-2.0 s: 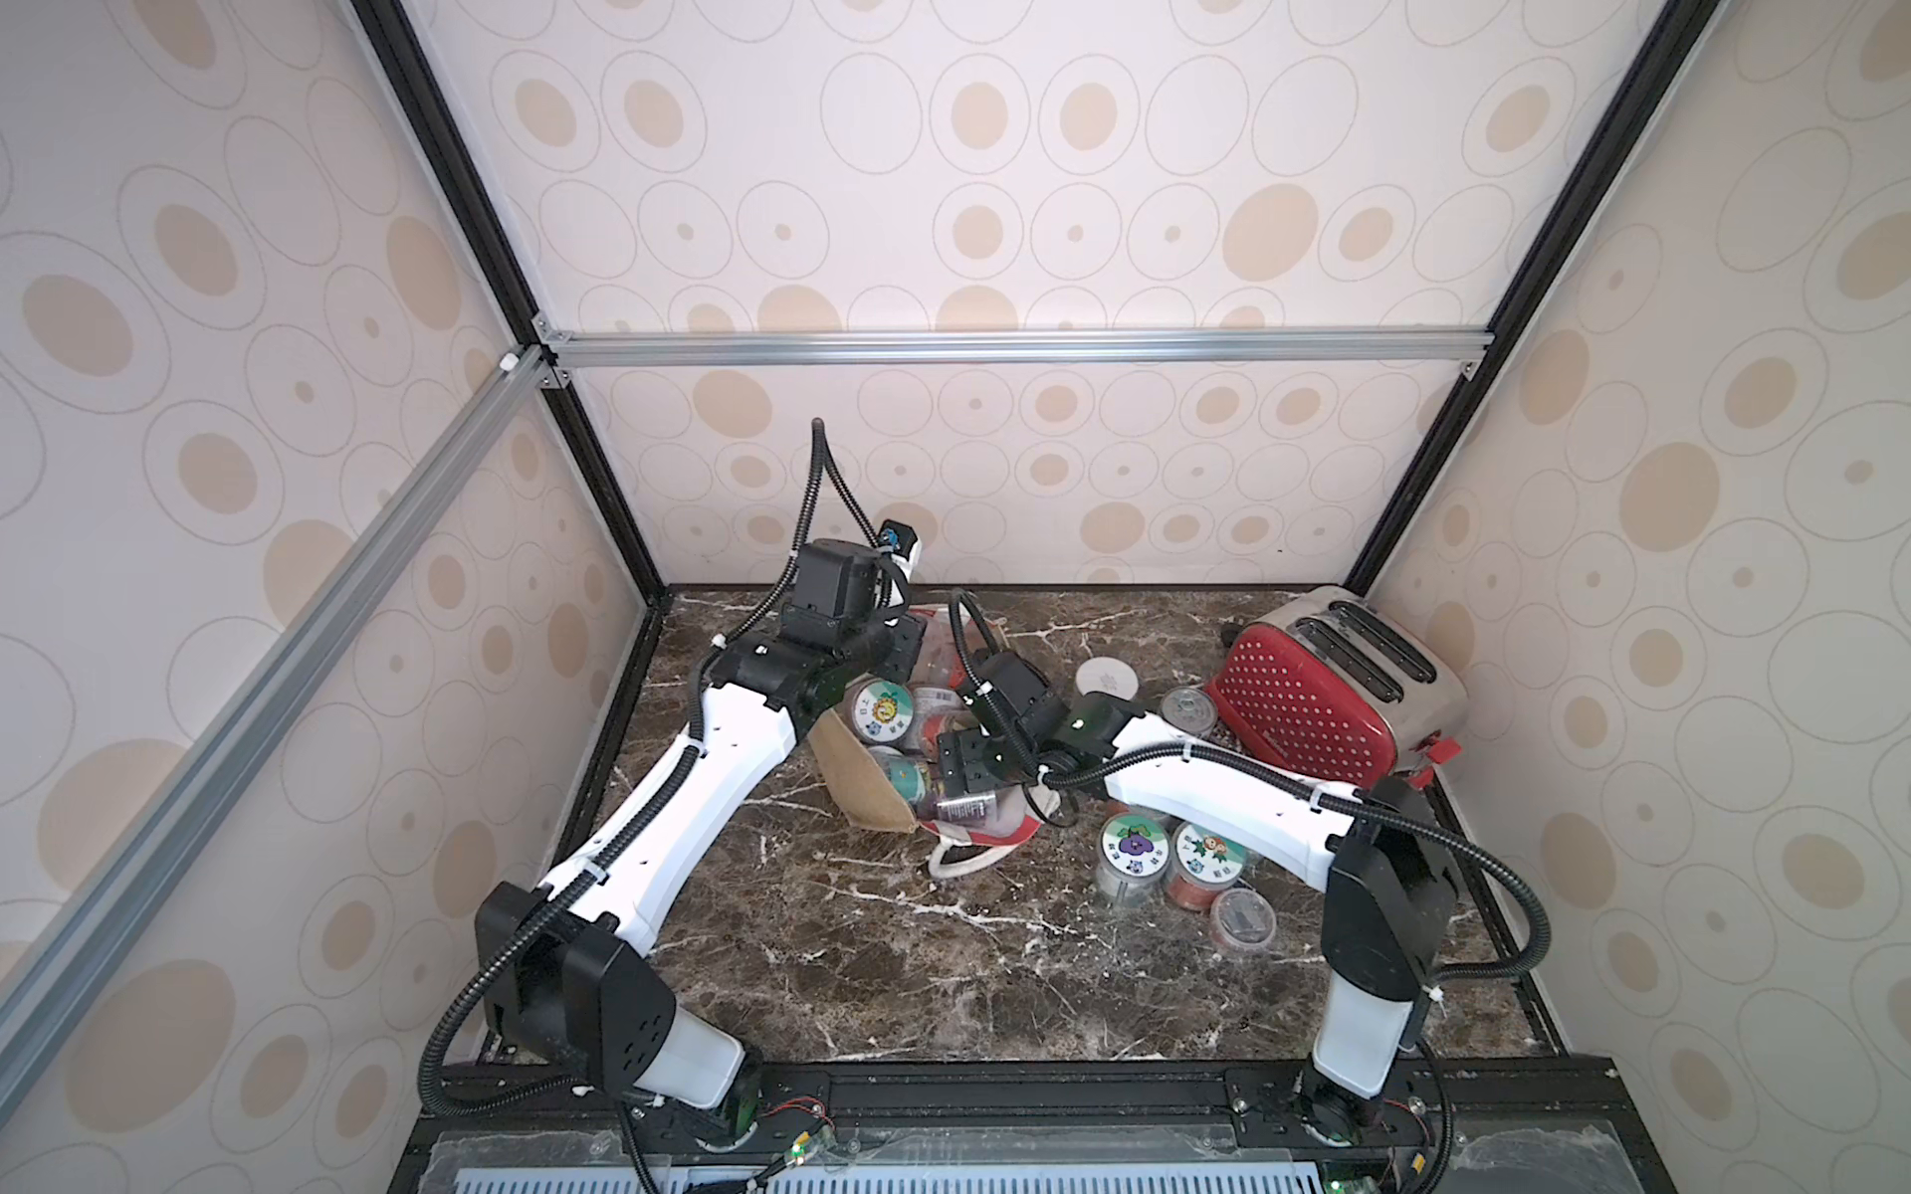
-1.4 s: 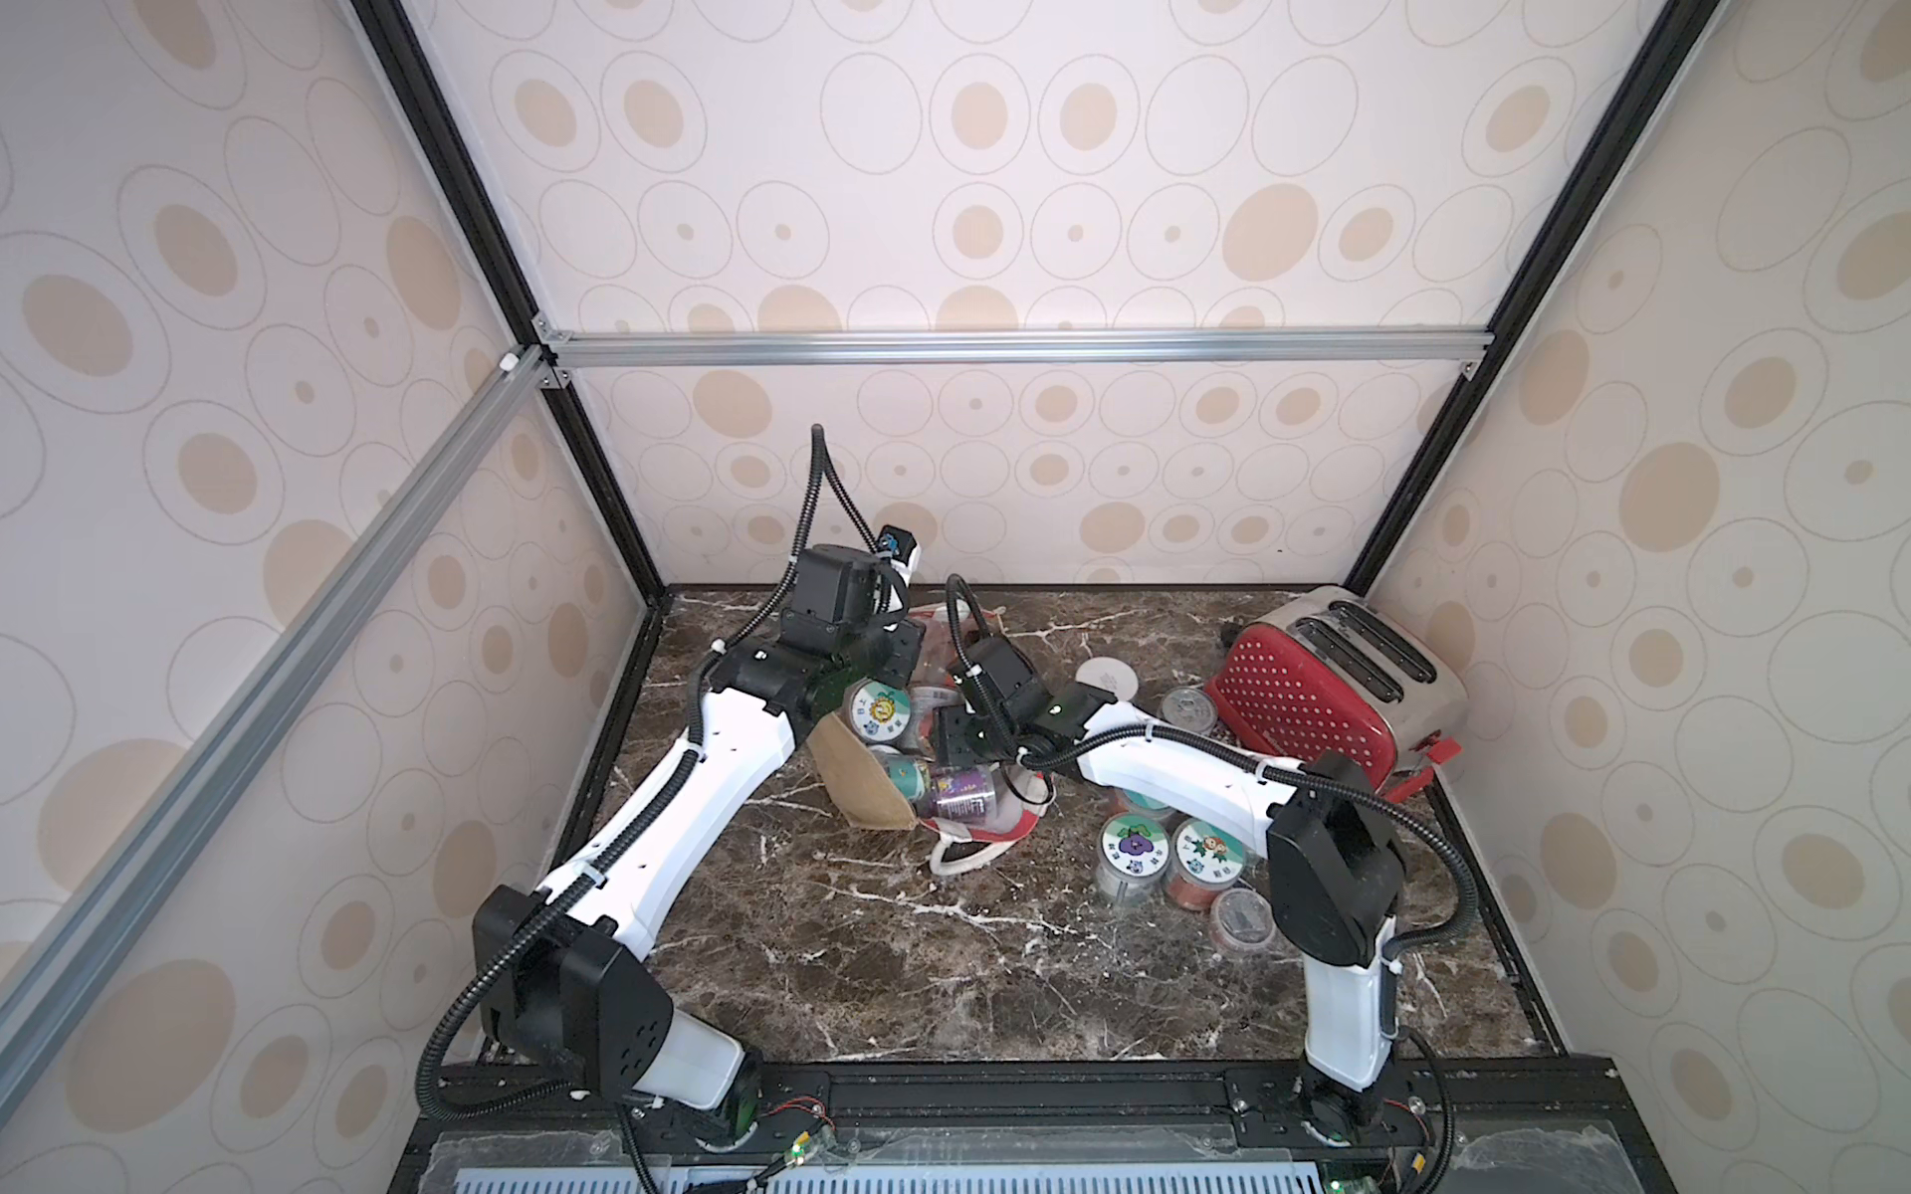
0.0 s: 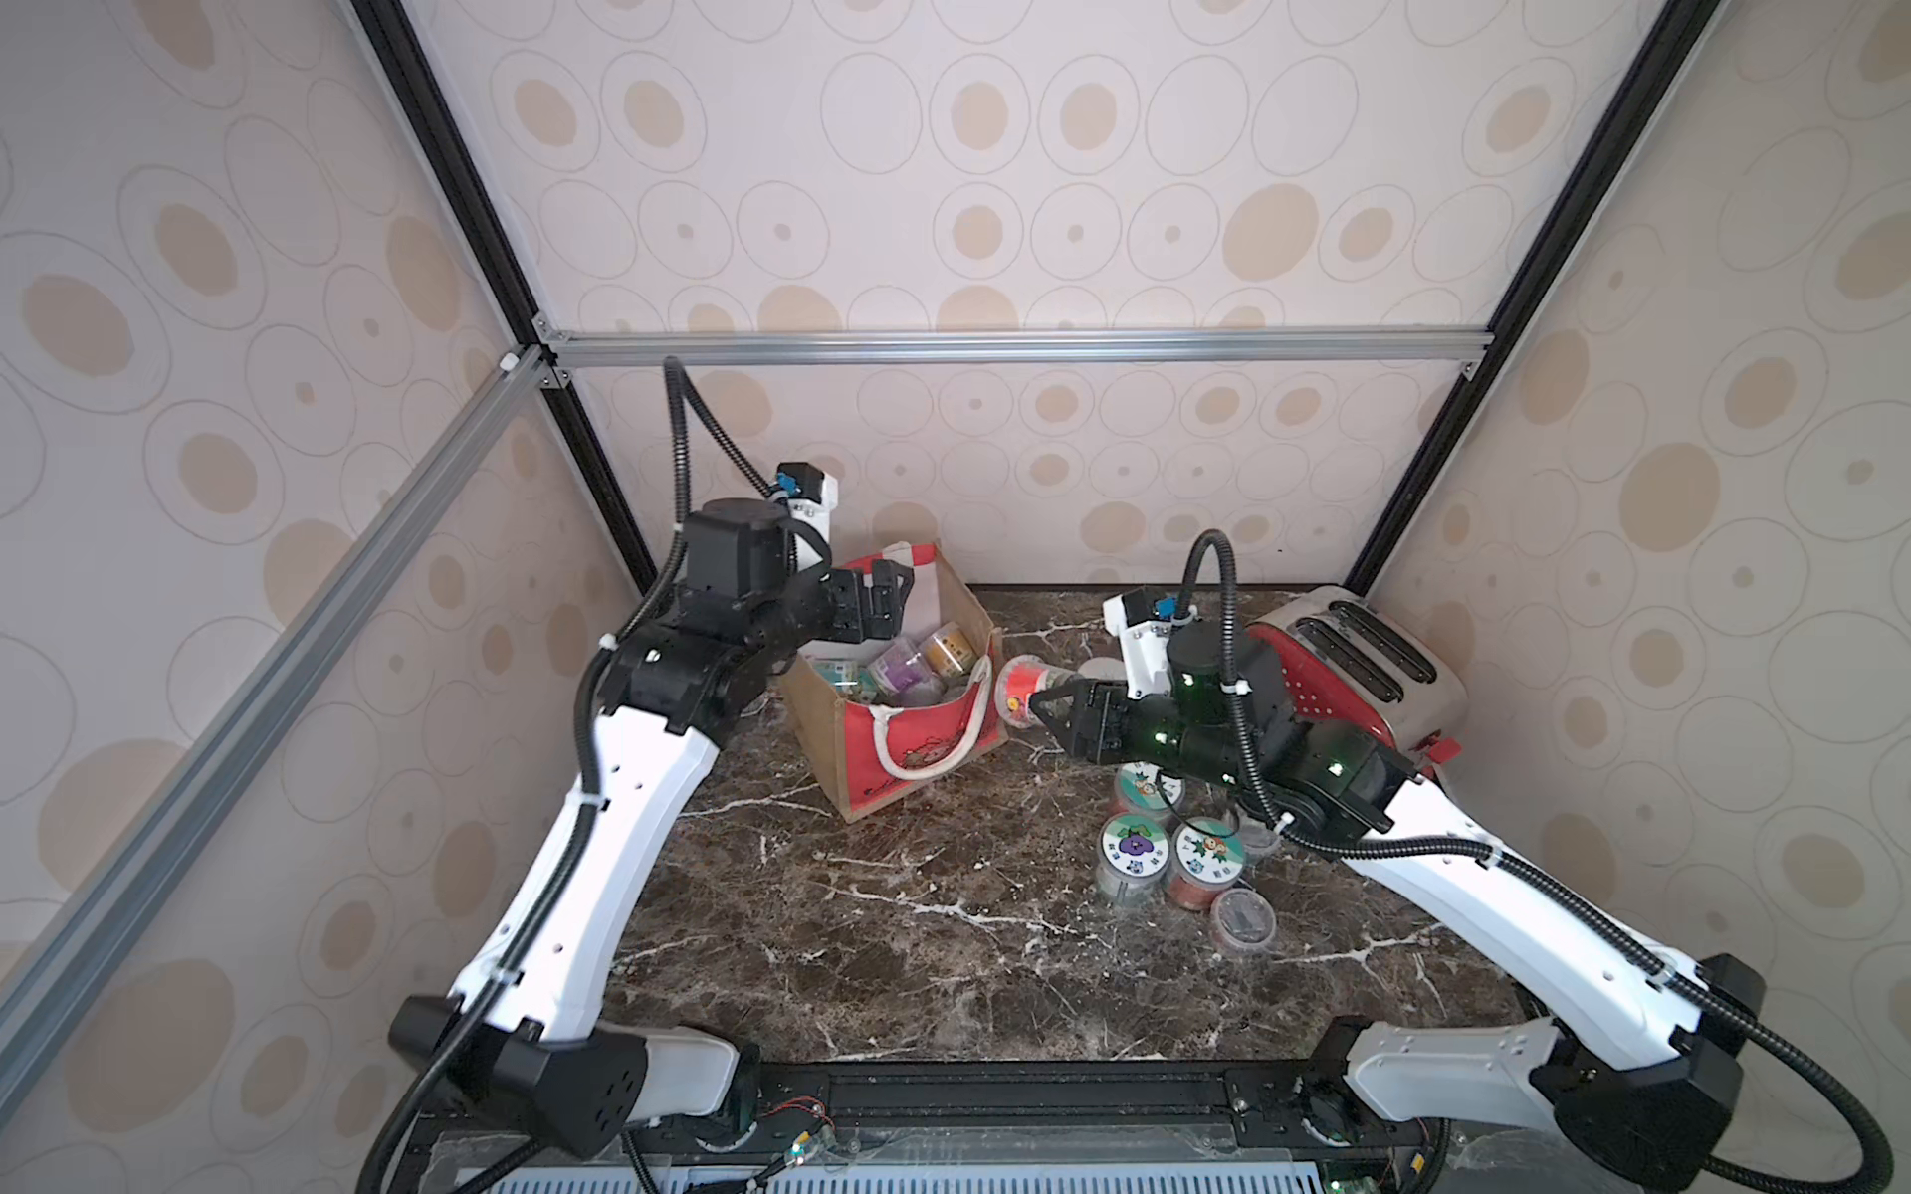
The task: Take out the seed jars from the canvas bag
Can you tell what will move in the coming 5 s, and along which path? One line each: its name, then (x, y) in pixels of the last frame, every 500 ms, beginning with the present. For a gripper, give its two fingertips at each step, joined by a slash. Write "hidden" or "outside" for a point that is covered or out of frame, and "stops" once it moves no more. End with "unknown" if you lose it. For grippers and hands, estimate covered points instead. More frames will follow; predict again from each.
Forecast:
seed jar with red-orange label: (1030, 693) (1009, 701) (984, 704) (966, 719) (958, 741) (955, 749) (963, 755) (994, 776) hidden (1048, 878) (1048, 878)
robot's left gripper: (828, 572)/(910, 577) (930, 701)/(957, 692) (967, 742)/(973, 729) (977, 747)/(973, 731) (979, 753)/(975, 738) (979, 757)/(978, 745) (970, 755)/(983, 744) (994, 805)/(1039, 804) (1007, 847)/(1056, 861) (1020, 858)/(1092, 887) (1006, 731)/(1091, 754)
robot's right gripper: (1035, 700)/(1071, 700) (1025, 711)/(1048, 713) (989, 709)/(1003, 715) (977, 727)/(986, 732) (964, 748)/(973, 751) (965, 753)/(977, 756) (1013, 762)/(1049, 763) (1099, 779)/(1163, 779) (1123, 785)/(1191, 787) (1130, 786)/(1198, 789) (1136, 784)/(1206, 787)

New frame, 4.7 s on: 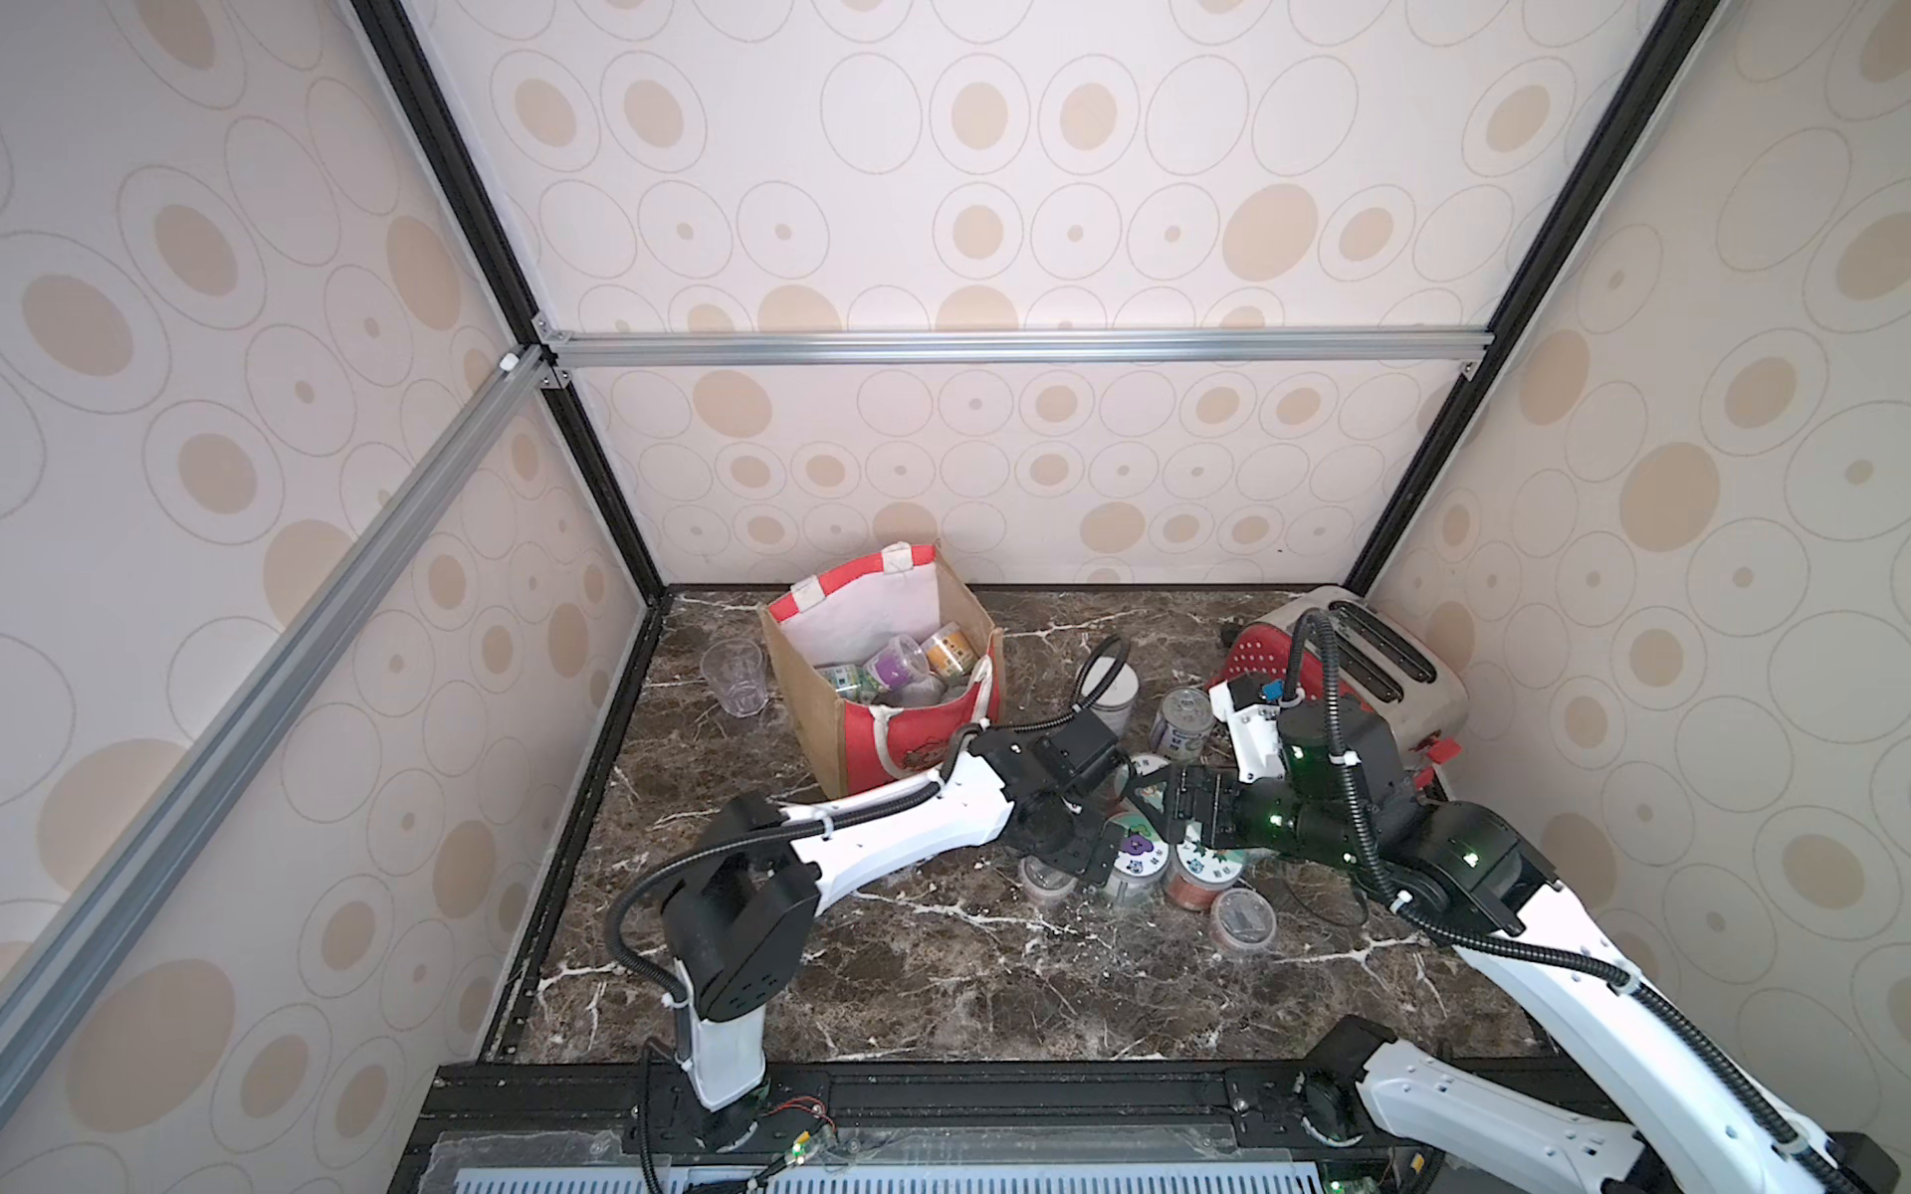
canvas bag with red trim: (887, 681) (887, 681) (887, 681) (889, 683) (908, 691) (935, 707) (950, 727) stops
seed jar with purple label: (896, 666) hidden (896, 666) (896, 668) (919, 688) (947, 709) stops
seed jar with green label: (845, 681) hidden (845, 681) (849, 687) (874, 693) (903, 698) stops
robot's left gripper: (1029, 836)/(1104, 865) (889, 620)/(978, 625) (786, 569)/(862, 569) (827, 588)/(863, 591) (873, 590)/(876, 591) (939, 579)/(942, 579) (956, 611)/(959, 612) stops
robot's right gripper: (1131, 786)/(1199, 789) (1115, 784)/(1180, 787) (1074, 786)/(1129, 786) (1046, 777)/(1092, 772) (967, 727)/(994, 720) (906, 801)/(926, 791) (971, 771)/(1005, 759) (951, 761)/(1006, 740) (945, 757)/(997, 720) (933, 766)/(978, 726) (936, 780)/(974, 748)

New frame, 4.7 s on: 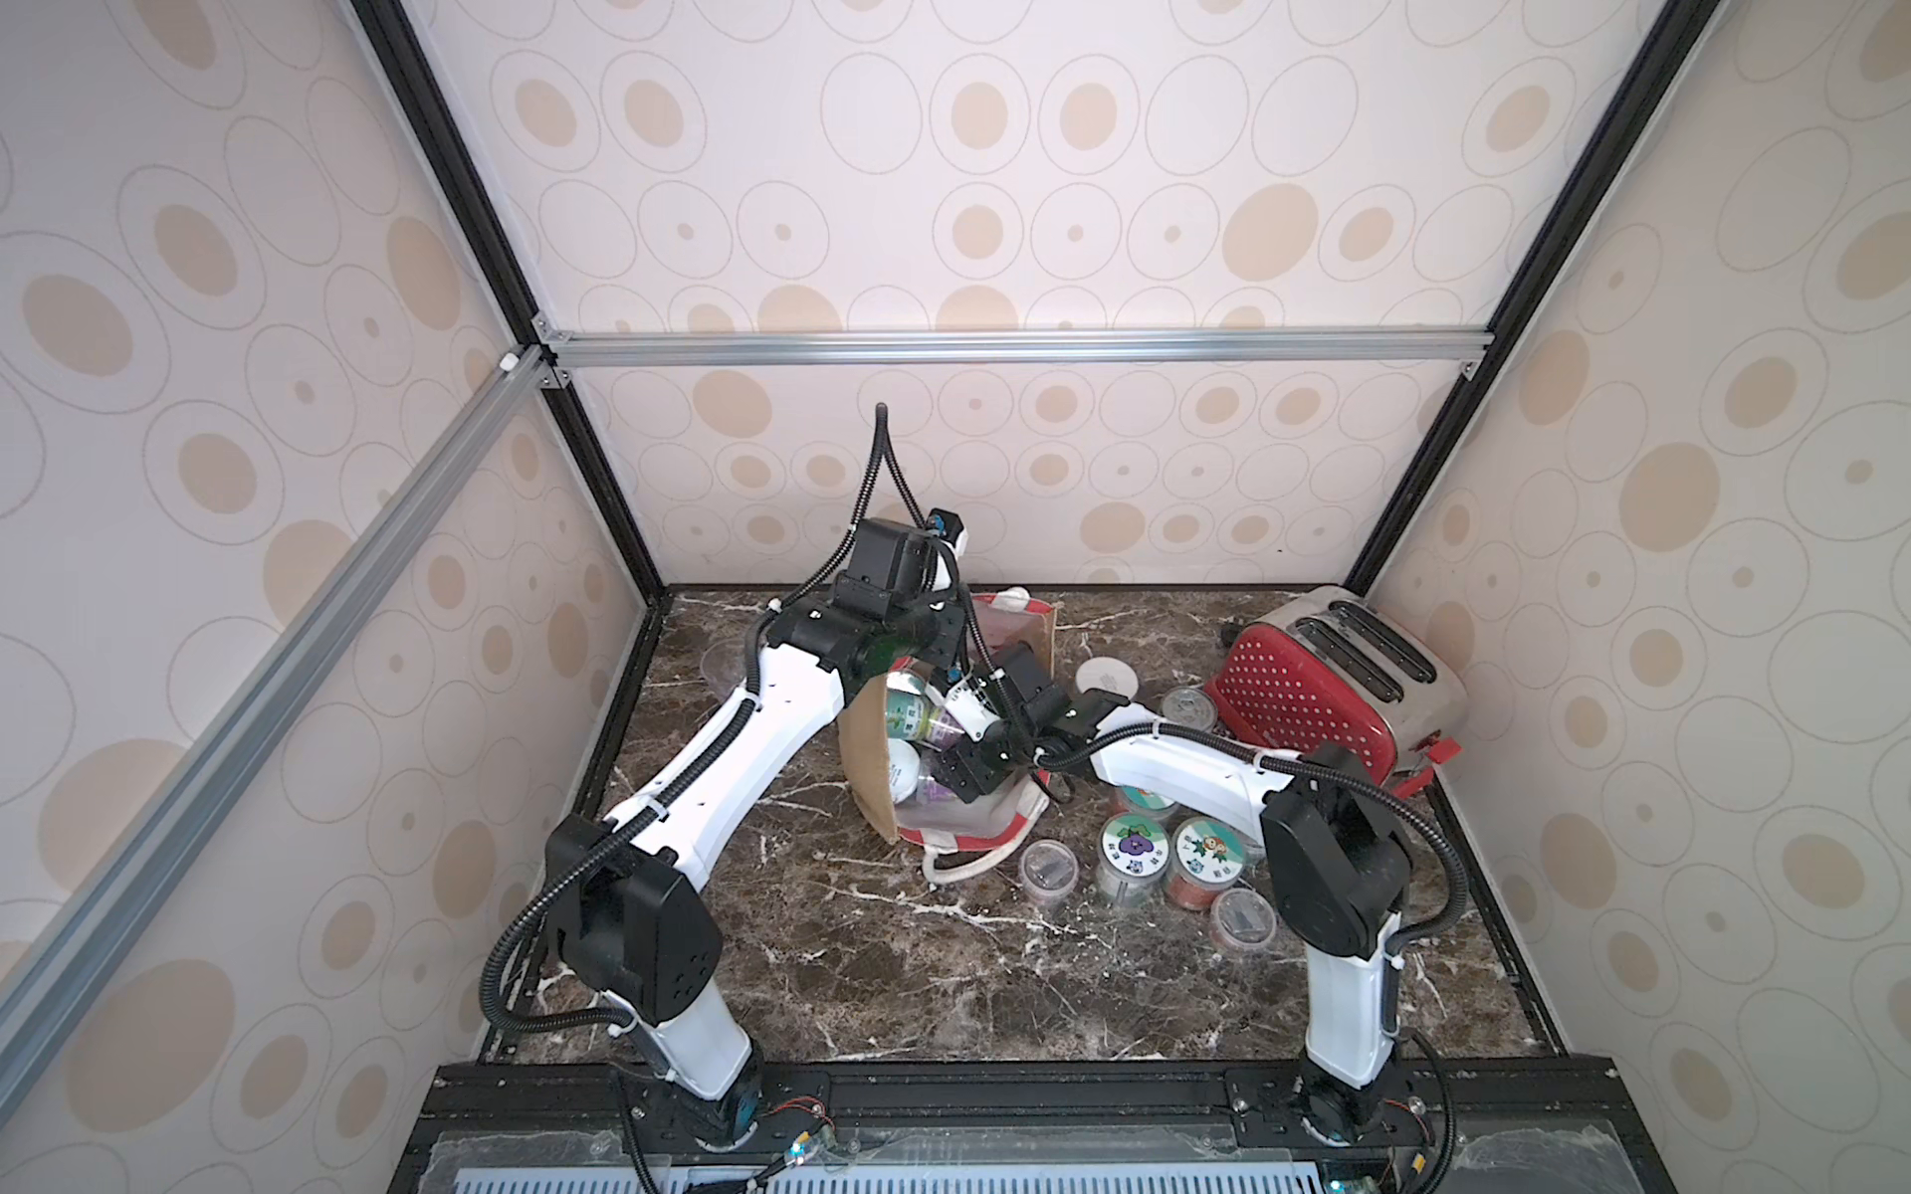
seed jar with purple label: (955, 719) (957, 718) (959, 714) (955, 707) (959, 707) (964, 710) (961, 707) (963, 709) (967, 704) (1016, 722) (1074, 830)
robot's right gripper: (934, 777)/(973, 742) (937, 774)/(980, 741) (940, 749)/(988, 716) (932, 743)/(978, 709) (942, 751)/(978, 723) (941, 721)/(980, 690) (944, 750)/(979, 719) (939, 751)/(979, 722) (953, 737)/(985, 717) (996, 744)/(1029, 721) (1088, 877)/(1126, 847)

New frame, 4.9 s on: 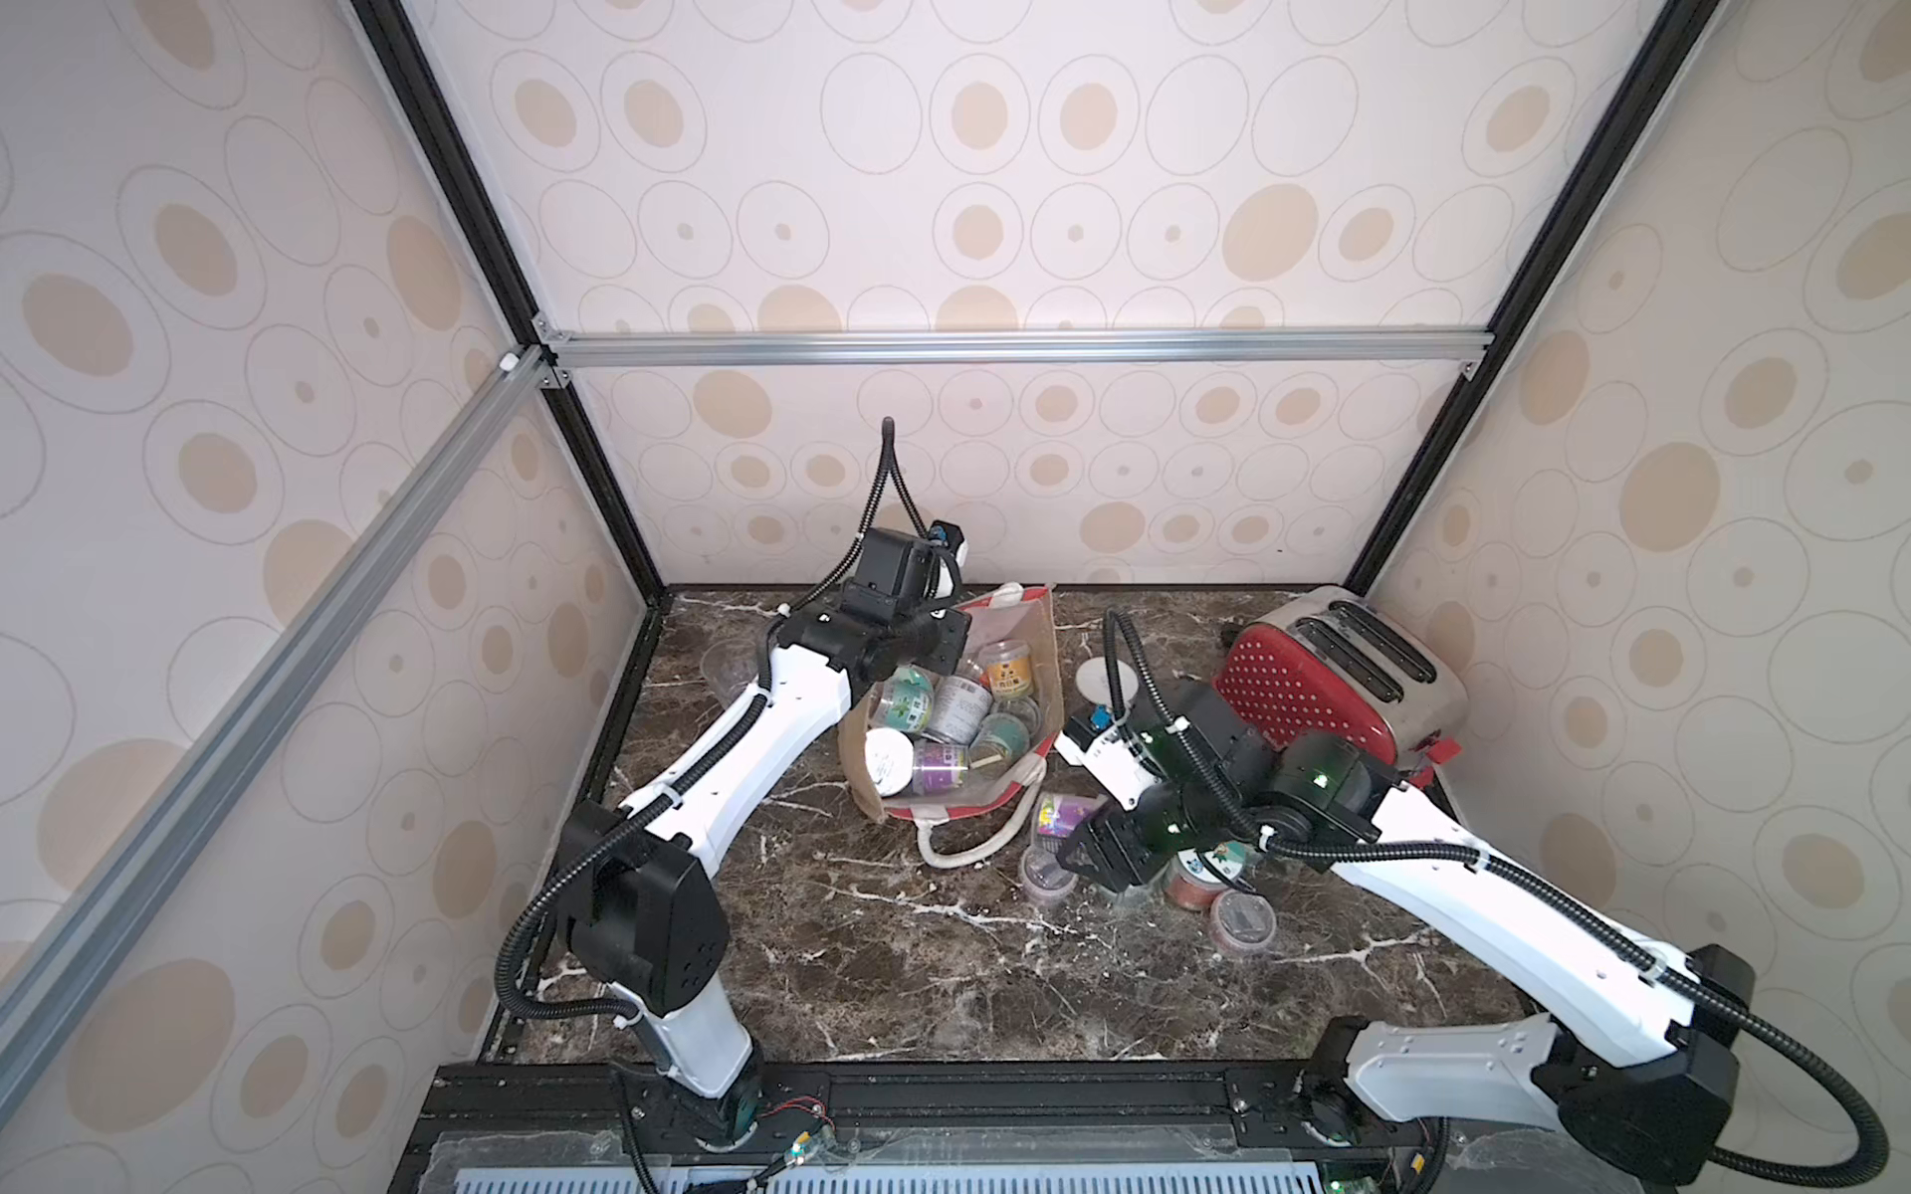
seed jar with purple label: (1066, 818) (1108, 876) (1150, 935) (1139, 943) (1120, 940) stops
seed jar with green label: (905, 698) (925, 705) (945, 712) (953, 715) (955, 716) (955, 714) (954, 716) (953, 718) (952, 717) (950, 761) (928, 891)
robot's left gripper: (949, 625)/(952, 626) (945, 631)/(947, 633) (943, 636)/(946, 637) (941, 637)/(944, 638) (942, 638)/(945, 639) (942, 639)/(945, 640) (939, 640)/(942, 641) (935, 640)/(938, 641) (938, 643)/(941, 644) (930, 641)/(933, 642) (907, 629)/(910, 629)
robot's right gripper: (1063, 857)/(1099, 826) (1134, 943)/(1178, 910) (1152, 978)/(1193, 940) (1138, 980)/(1194, 926) (1040, 871)/(1109, 828) (938, 768)/(1007, 752) (923, 730)/(991, 728) (921, 716)/(977, 726) (924, 722)/(968, 733) (918, 729)/(961, 736) (916, 913)/(956, 898)

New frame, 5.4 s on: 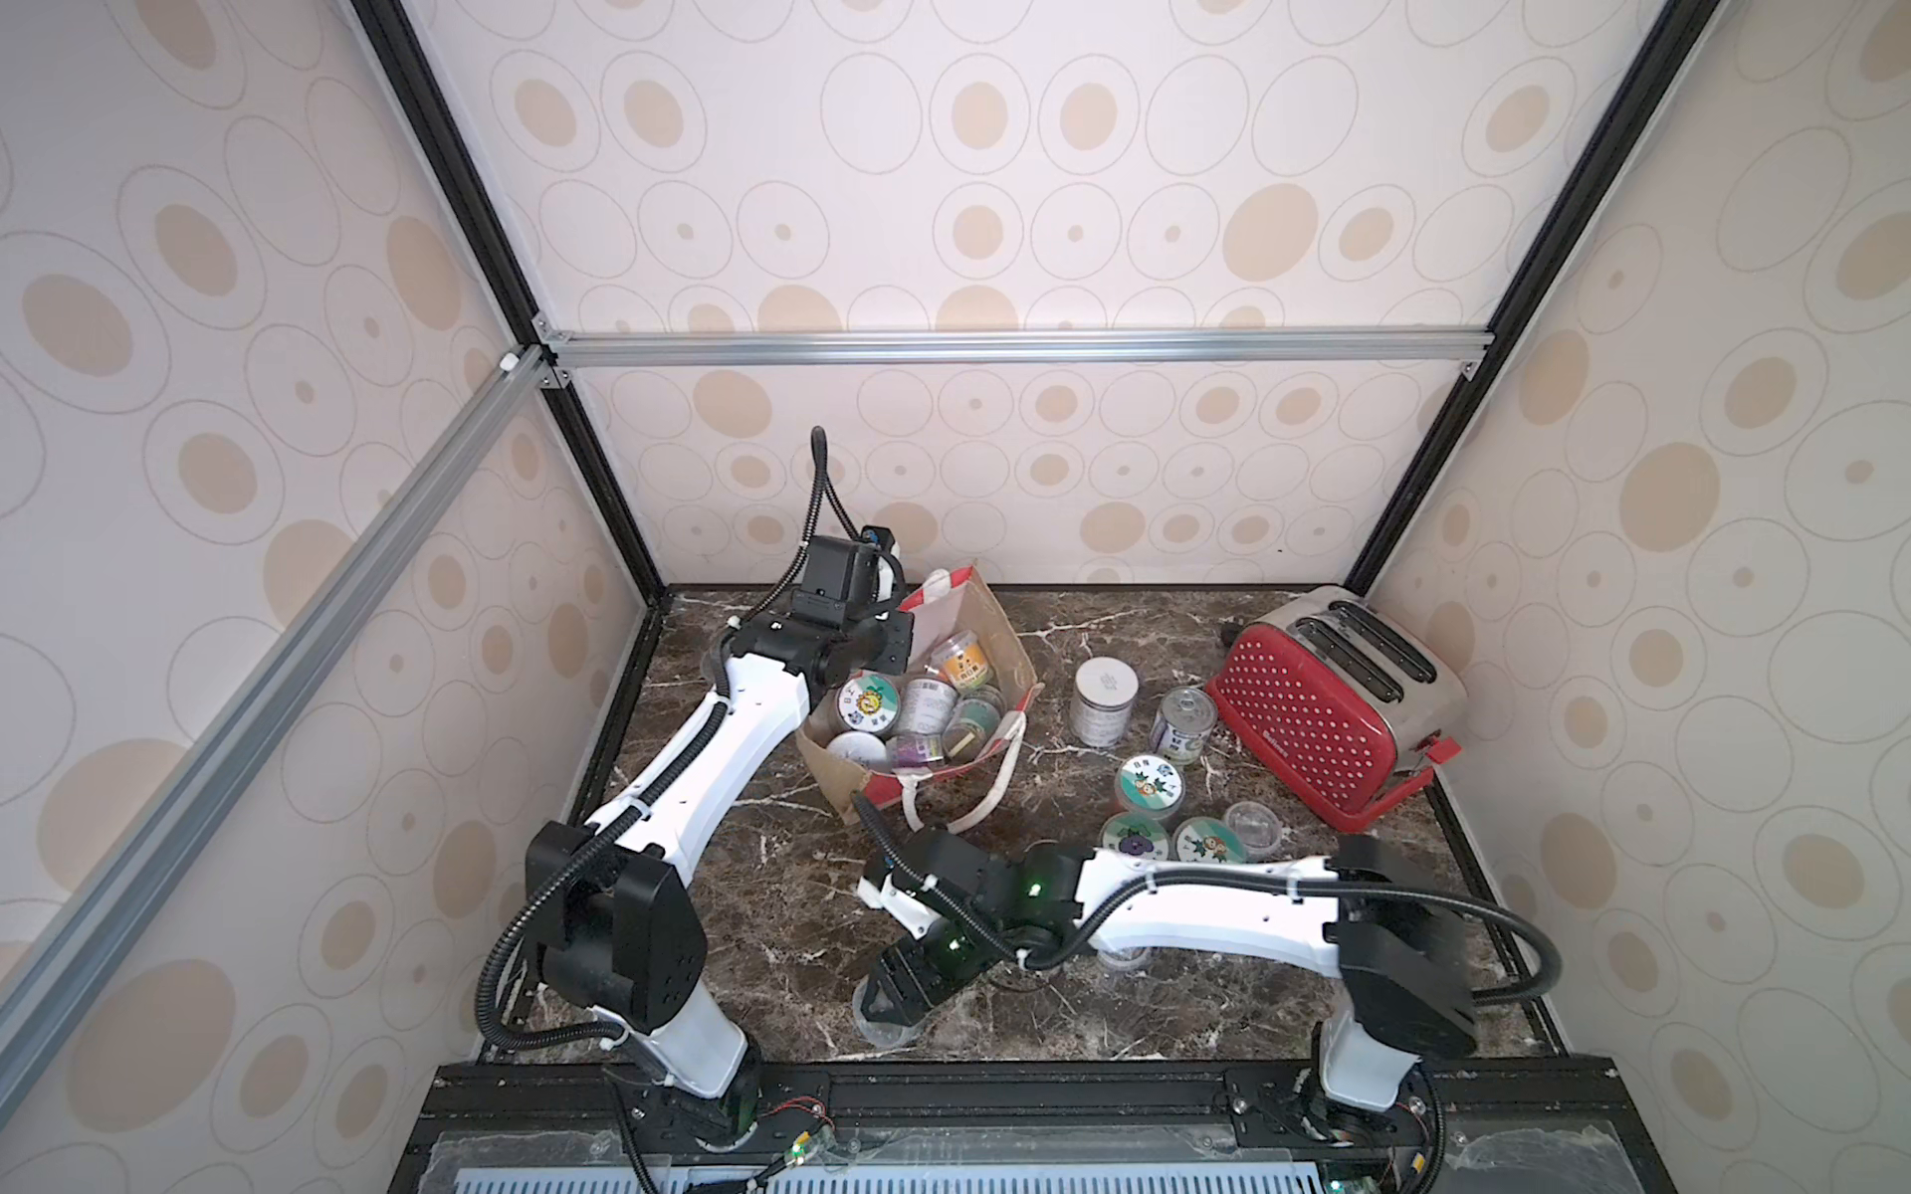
seed jar with green label: (890, 1006) (860, 1033) (839, 1000) (872, 1006) (901, 1003) (920, 1000) (950, 1009) (964, 1021) (973, 1022) stops
robot's right gripper: (868, 1013)/(910, 984) (830, 1036)/(875, 1013) (816, 1005)/(860, 991) (847, 996)/(905, 980) (886, 980)/(953, 964) (897, 976)/(960, 962) (926, 978)/(988, 961) (940, 991)/(988, 965) (966, 1014)/(1016, 966) (998, 1086)/(1042, 1005) (995, 1033)/(1052, 965)

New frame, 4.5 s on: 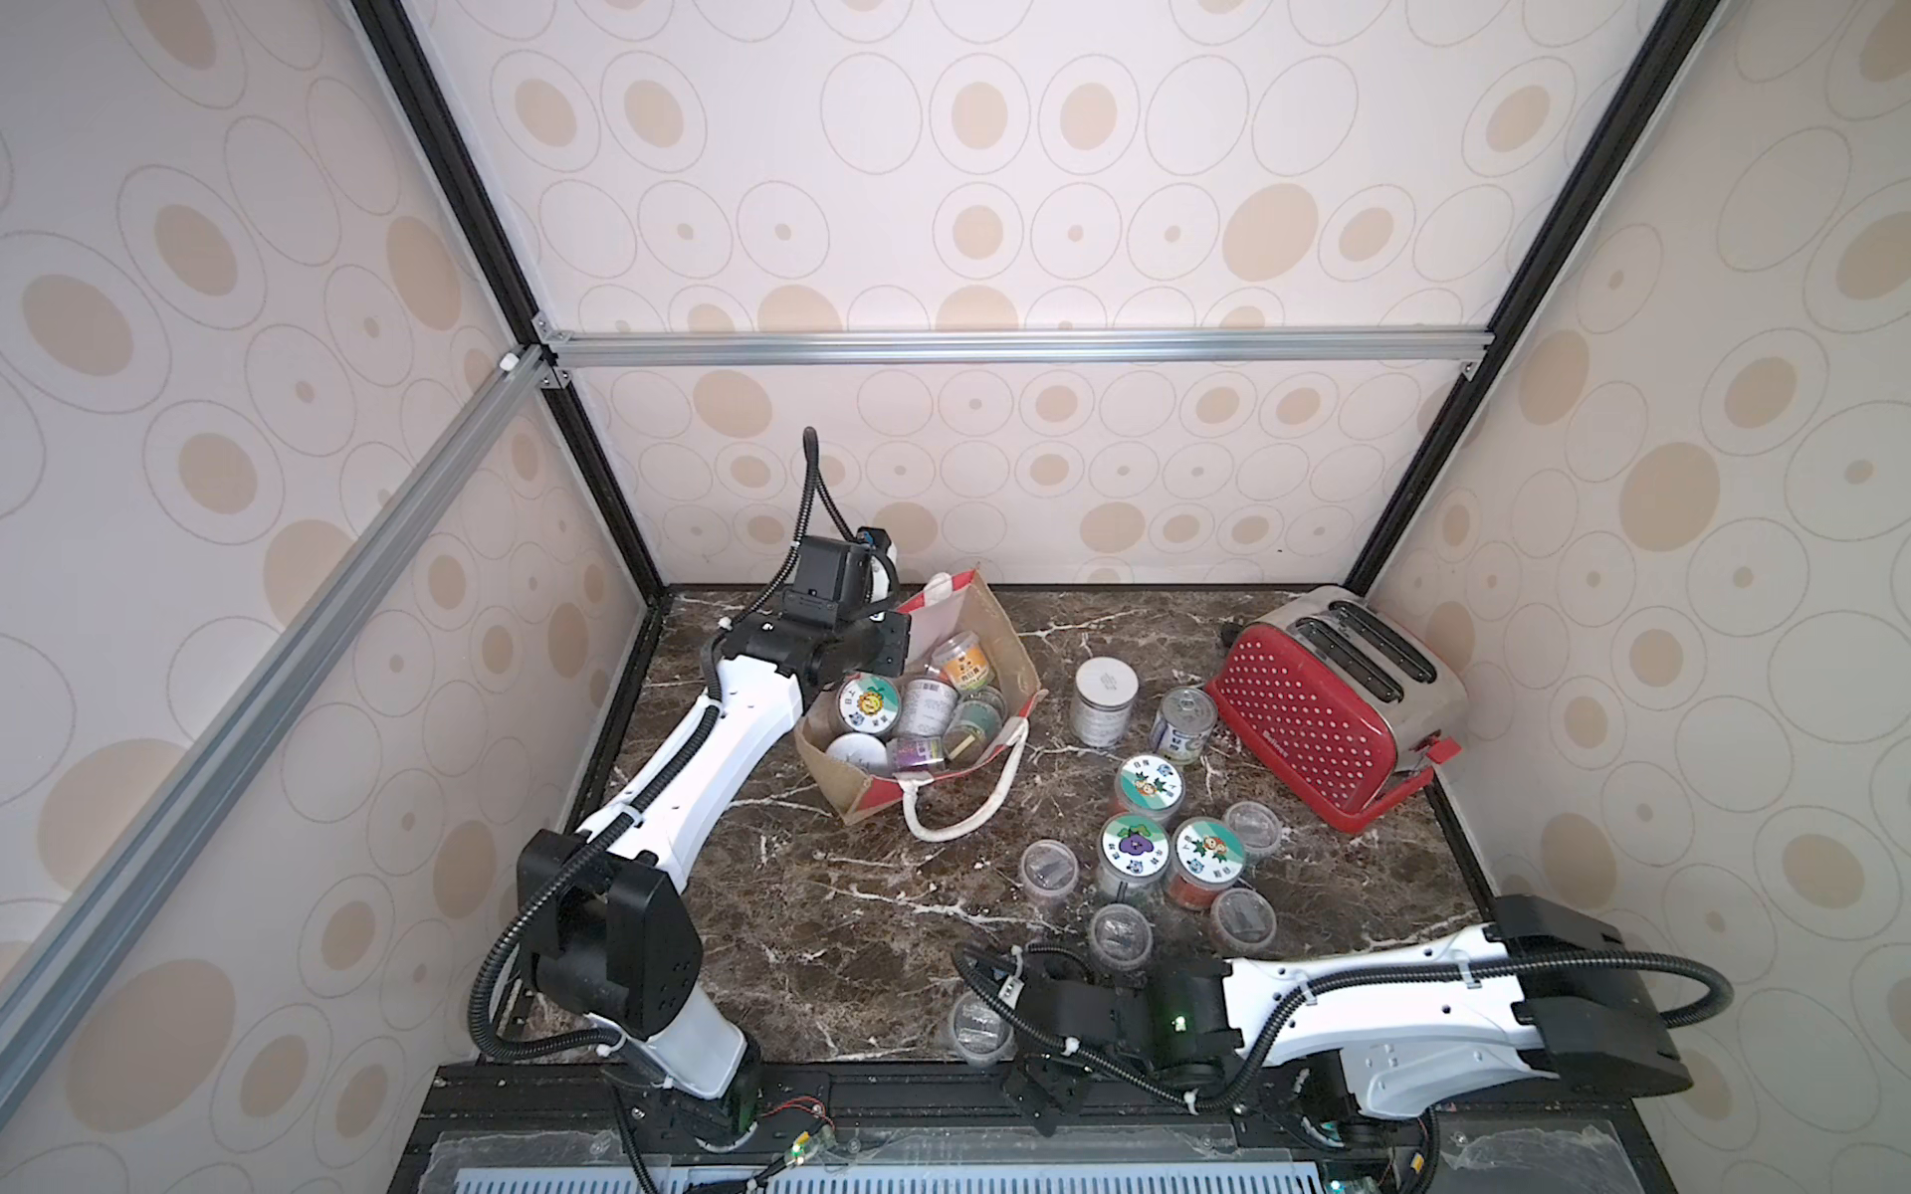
canvas bag with red trim: (917, 698) (921, 714) (925, 730) (929, 744) (929, 746) (929, 746) (928, 744) (926, 740) (929, 735) (937, 733) (949, 730)
robot's left gripper: (891, 633)/(894, 634) (897, 635)/(899, 635) (919, 645)/(922, 646) (927, 650)/(930, 651) (924, 650)/(927, 651) (923, 651)/(926, 652) (924, 650)/(927, 651) (919, 646)/(922, 647) (890, 632)/(893, 633) (908, 649)/(911, 650) (893, 645)/(897, 646)
robot's right gripper: (998, 1086)/(1042, 1005) (995, 1033)/(1052, 965) (1022, 920)/(1081, 881) (955, 789)/(1006, 773) (896, 771)/(960, 763) (869, 735)/(930, 747) (849, 714)/(905, 734) (844, 703)/(898, 730) (840, 695)/(894, 724) (876, 711)/(938, 738) (872, 714)/(926, 736)

